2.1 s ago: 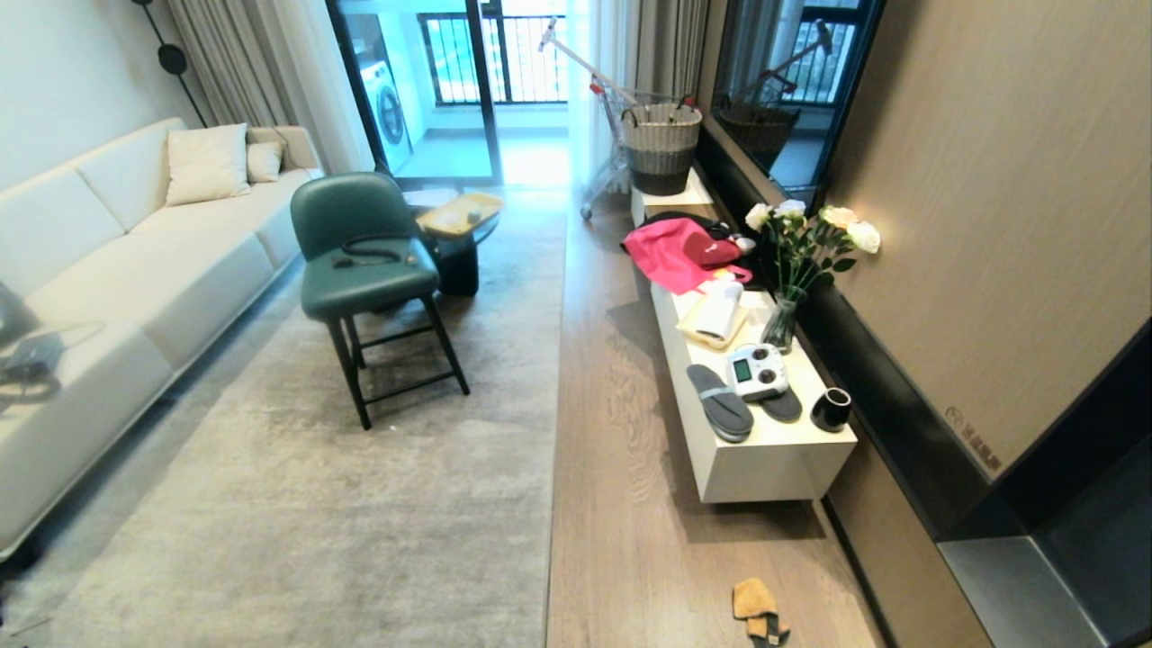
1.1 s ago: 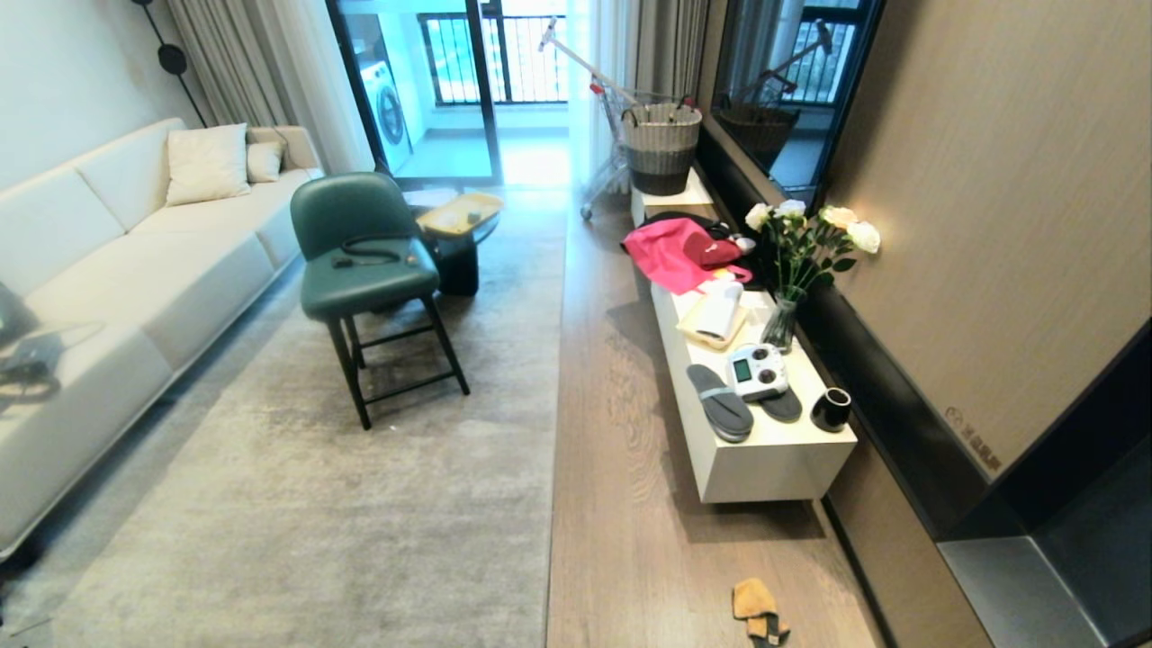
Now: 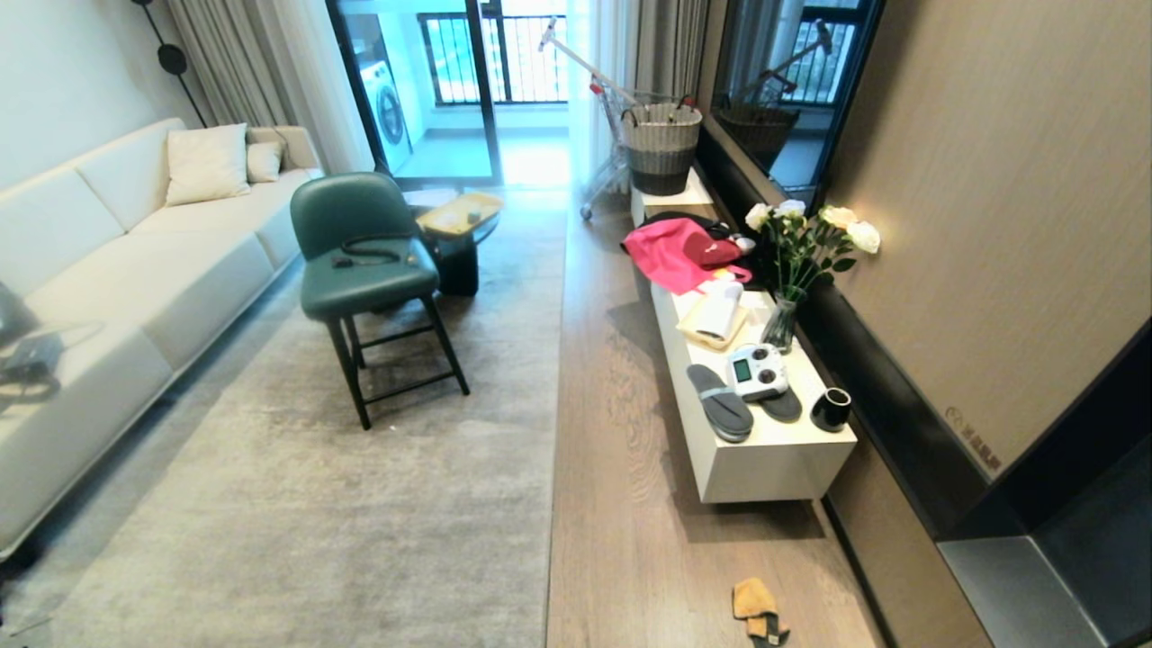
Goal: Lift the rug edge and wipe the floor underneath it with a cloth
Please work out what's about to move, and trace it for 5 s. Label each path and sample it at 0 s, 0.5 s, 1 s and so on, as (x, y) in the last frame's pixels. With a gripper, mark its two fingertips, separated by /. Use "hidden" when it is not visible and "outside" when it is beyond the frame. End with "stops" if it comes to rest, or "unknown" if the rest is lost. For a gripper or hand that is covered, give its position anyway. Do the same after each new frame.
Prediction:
orange and grey cloth: (760, 614) (760, 614) (760, 614) (761, 612) (763, 610) (765, 608) (768, 603) (772, 597) (778, 587) (786, 575) (795, 560)

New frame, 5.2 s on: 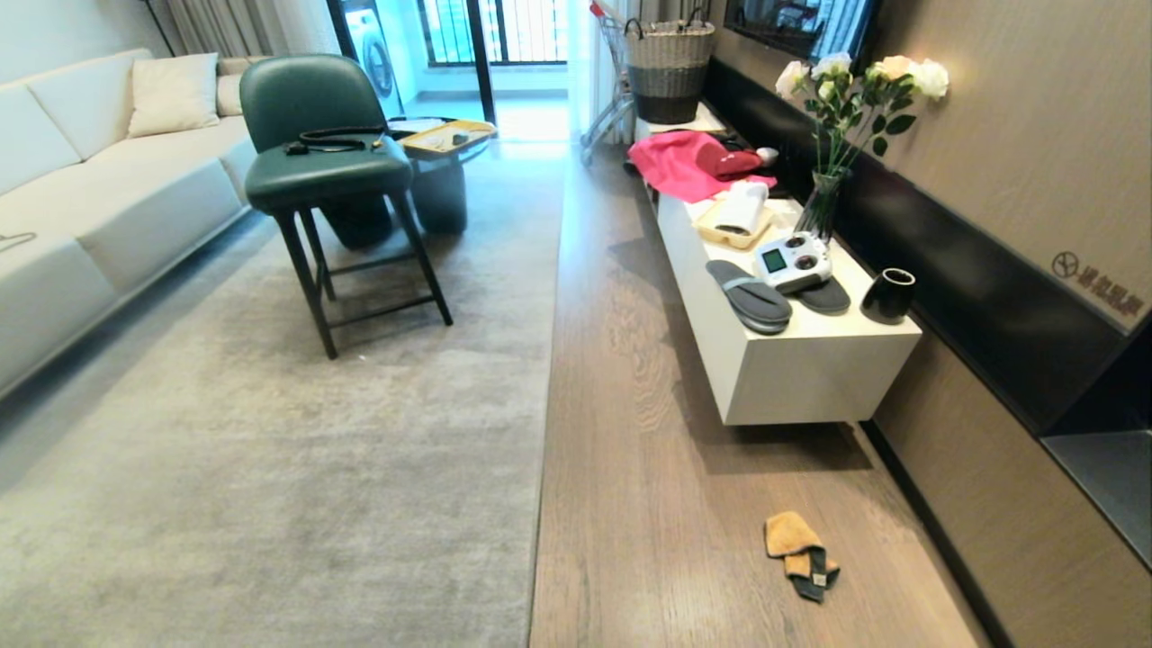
orange and grey cloth: (799, 554) (802, 551) (804, 547) (805, 545) (805, 545) (805, 545) (805, 545) (805, 545) (805, 544) (806, 527) (810, 500)

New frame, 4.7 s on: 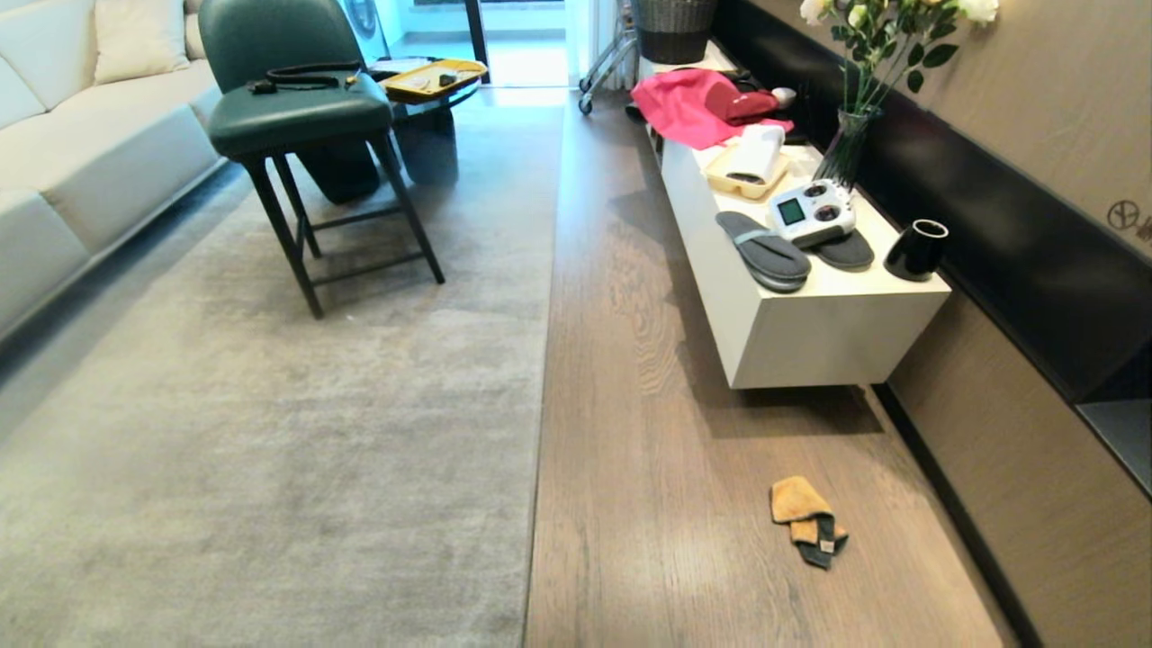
orange and grey cloth: (806, 518) (811, 491) (818, 466) (826, 440) (835, 415) (848, 390) (864, 366) (884, 341) (909, 317) (942, 292) (985, 265)

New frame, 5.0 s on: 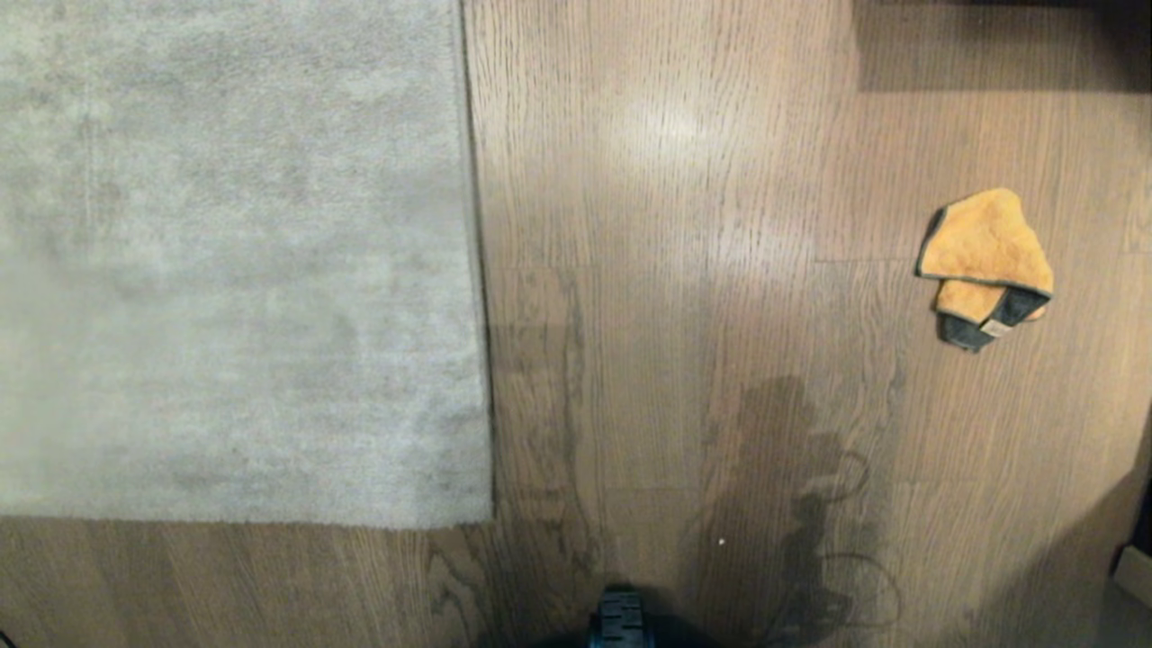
robot's right gripper: outside outside outside outside outside outside outside outside (1055, 391)/(1058, 391) (1021, 345)/(1023, 345) (1020, 325)/(1064, 326)

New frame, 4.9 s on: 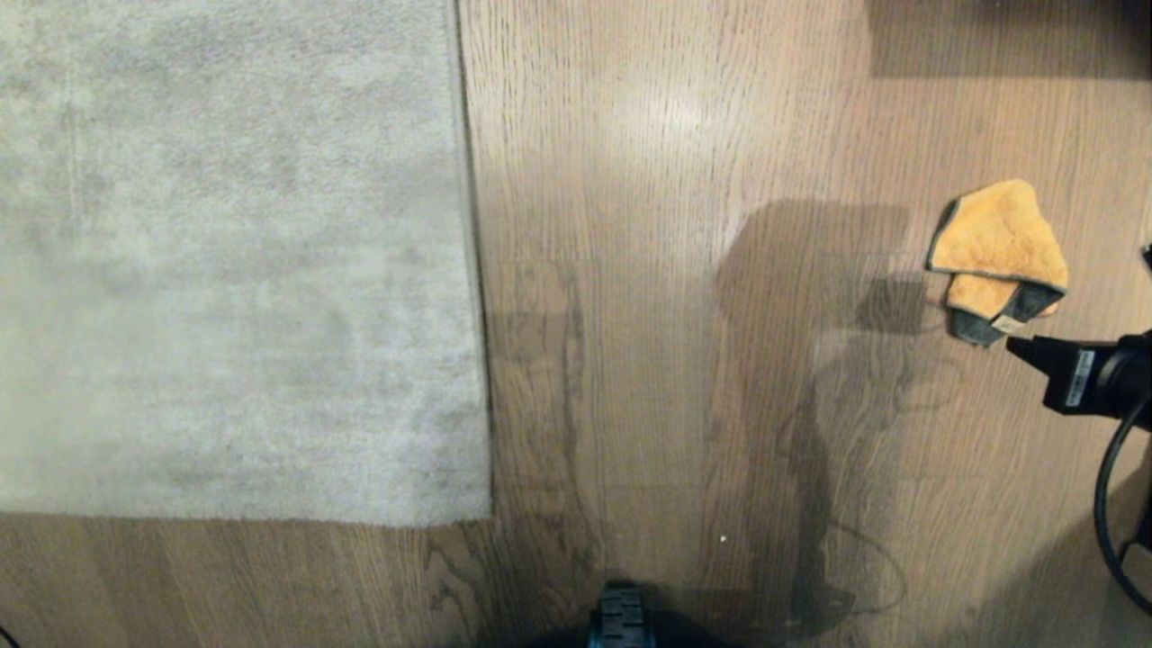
orange and grey cloth: (997, 259) (997, 259) (997, 259) (997, 259) (997, 259) (997, 259) (1004, 259) (1008, 261) (1022, 253) (1041, 251) (1075, 277)
robot's right gripper: (1021, 333)/(1047, 334) (1015, 291)/(1090, 294) (1017, 284)/(1111, 290) (1008, 261)/(1104, 270) (993, 255)/(1088, 264) (989, 259)/(1084, 267) (1007, 265)/(1057, 269) (1028, 268)/(1033, 269) (1040, 257)/(1045, 257) (1070, 253)/(1076, 253) (1108, 279)/(1115, 280)

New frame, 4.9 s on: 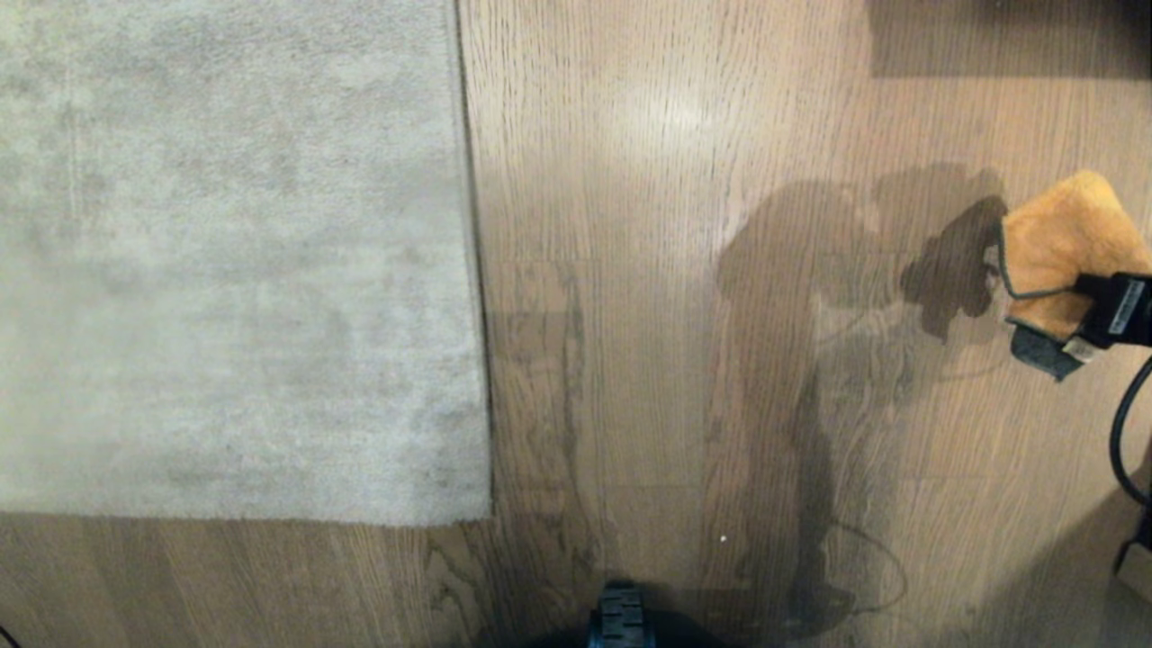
orange and grey cloth: (1073, 270) (1086, 324) (1112, 397) (1130, 476) (1135, 548) (1127, 570) (1119, 591) (1114, 603) stops
robot's right gripper: (1103, 273)/(1110, 274) (1127, 328)/(1135, 328) outside outside outside outside outside stops

